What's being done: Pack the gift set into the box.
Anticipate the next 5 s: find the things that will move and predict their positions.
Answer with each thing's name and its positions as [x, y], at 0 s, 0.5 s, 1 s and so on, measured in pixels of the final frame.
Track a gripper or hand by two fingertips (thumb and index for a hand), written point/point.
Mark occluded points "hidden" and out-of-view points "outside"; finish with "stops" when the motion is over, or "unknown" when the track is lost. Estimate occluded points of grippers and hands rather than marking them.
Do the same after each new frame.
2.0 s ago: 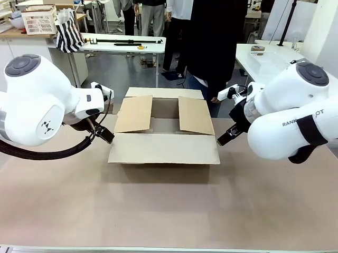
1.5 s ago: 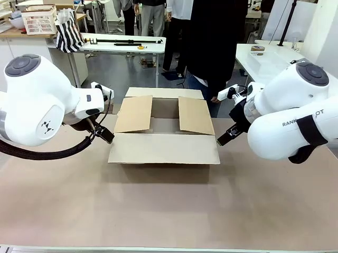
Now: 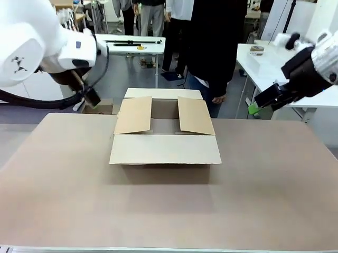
hand on the left: [213, 101]/[218, 103] [279, 77]/[281, 81] [290, 77]/[293, 82] [289, 40]/[292, 46] [289, 12]/[293, 18] outside [275, 61]/[278, 64] [276, 60]/[279, 63] outside outside outside
robot's left gripper: [96, 104]/[77, 88] [66, 100]/[46, 77] [69, 103]/[49, 82] [82, 99]/[62, 81] [95, 73]/[78, 72] [76, 104]/[64, 115] [80, 93]/[69, 104] [115, 104]/[96, 112] [152, 110]/[131, 110] [144, 108]/[121, 110] [146, 109]/[123, 103]
robot's right gripper: [274, 108]/[253, 109] [277, 118]/[263, 101] [272, 121]/[255, 108] stops

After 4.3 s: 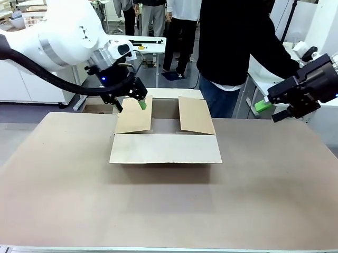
hand on the left: outside outside [275, 62]/[278, 63] [281, 41]/[282, 47] [274, 81]/[280, 82] [283, 60]/[286, 64] [285, 51]/[285, 55] [276, 61]/[278, 63] [279, 58]/[281, 62] outside outside
robot's left gripper: [146, 108]/[124, 110] [139, 111]/[117, 109] [156, 105]/[135, 98] [154, 114]/[132, 106] [151, 119]/[129, 110] [149, 110]/[127, 100] [140, 96]/[118, 85] [118, 84]/[93, 75] [103, 105]/[76, 102] [103, 105]/[78, 109] [103, 109]/[77, 111]

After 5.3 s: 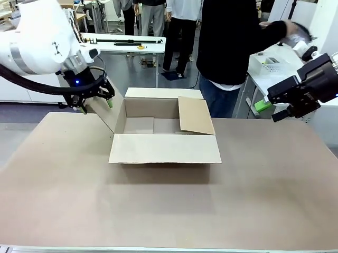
grey and black CAMPUS pouch: [297, 33] [275, 37] hidden hidden hidden hidden hidden hidden hidden hidden hidden
hand on the left: [295, 27]/[298, 31] [287, 27]/[289, 32] outside outside outside outside outside [215, 105]/[220, 106] outside outside outside
robot's left gripper: [110, 107]/[86, 112] [104, 96]/[85, 110] [111, 98]/[92, 110] stops
robot's right gripper: [273, 120]/[257, 108] [267, 119]/[251, 107] [205, 124]/[187, 116] [207, 121]/[189, 116] [201, 114]/[181, 120] [207, 108]/[187, 115] [201, 102]/[178, 110] [194, 110]/[175, 121] [200, 104]/[181, 115] [215, 87]/[195, 99] [225, 84]/[205, 96]

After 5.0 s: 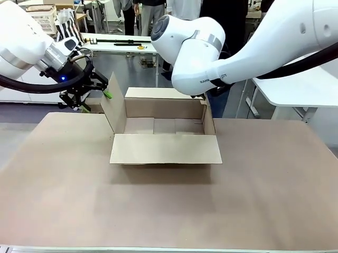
white plastic basket: hidden hidden hidden [204, 68] [185, 67] [175, 65] [168, 89] [166, 112] [165, 126] stops
grey and black CAMPUS pouch: hidden hidden hidden [201, 64] [184, 62] [174, 59] [167, 82] [165, 106] [164, 121] stops
small white device with screen: hidden hidden hidden [210, 73] [191, 72] [182, 71] [177, 96] [175, 120] [173, 134] stops
hand on the left: outside outside outside [182, 64]/[179, 70] [159, 61]/[155, 66] [145, 56]/[140, 61] [134, 77]/[126, 81] [135, 99]/[127, 105] [136, 113]/[127, 119] outside outside
hand on the right: outside outside outside [221, 59]/[226, 63] [213, 59]/[216, 64] [207, 55]/[210, 61] [203, 79]/[210, 84] [195, 100]/[206, 106] [190, 112]/[203, 119] outside outside
robot's right gripper: [225, 84]/[205, 96] [231, 84]/[210, 95] [245, 92]/[221, 96] [241, 113]/[219, 107] stops

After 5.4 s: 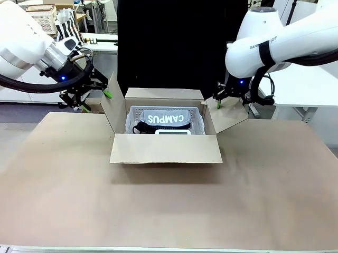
hand on the left: outside outside outside outside outside [125, 99]/[116, 104] [127, 101]/[118, 107] [131, 102]/[119, 109] [136, 101]/[124, 106] [129, 118]/[107, 130] [125, 111]/[123, 121]
hand on the right: outside outside outside [217, 114]/[219, 117] [216, 114]/[219, 117] [210, 104]/[212, 108] [203, 101]/[203, 105] [198, 103]/[206, 109] [200, 104]/[212, 111] [199, 104]/[210, 110] [199, 103]/[208, 105]
robot's left gripper: [111, 97]/[91, 110] [104, 72]/[85, 90] outside/[55, 20] [25, 36]/[37, 73] [14, 7]/[33, 50] [16, 12]/[34, 53] stops
robot's right gripper: [241, 110]/[219, 107] [246, 86]/[225, 75] [279, 46]/[266, 14] [256, 109]/[252, 81] [254, 102]/[249, 73] stops

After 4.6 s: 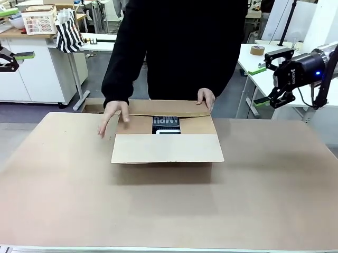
brown cardboard box: [167, 131] [166, 129] [164, 130] [158, 139] [157, 146] stops
hand on the left: [127, 122]/[103, 137] [125, 109]/[128, 118] [151, 125]/[133, 139] [148, 106]/[130, 112] [149, 111]/[138, 115] [144, 112]/[132, 115] [144, 112]/[132, 115] [142, 112]/[130, 114] stops
hand on the right: [199, 103]/[209, 110] [199, 103]/[208, 104] [156, 101]/[154, 104] [185, 105]/[179, 112] [178, 106]/[177, 111] [174, 105]/[177, 109] [175, 105]/[177, 109] stops
robot's left gripper: [16, 12]/[34, 53] [16, 12]/[34, 53] [16, 12]/[34, 53] [16, 12]/[34, 53] [16, 12]/[34, 53] [16, 12]/[34, 53] [16, 12]/[34, 53] [16, 12]/[34, 53] [47, 41]/[57, 70] [94, 104]/[94, 98] [94, 107]/[94, 101]
robot's right gripper: [255, 103]/[250, 74] [255, 103]/[250, 74] [255, 103]/[250, 74] [255, 103]/[250, 74] [255, 103]/[250, 74] [255, 103]/[250, 74] [255, 103]/[250, 74] [255, 103]/[250, 74] [218, 84]/[212, 65] [192, 100]/[197, 102] [193, 99]/[196, 106]

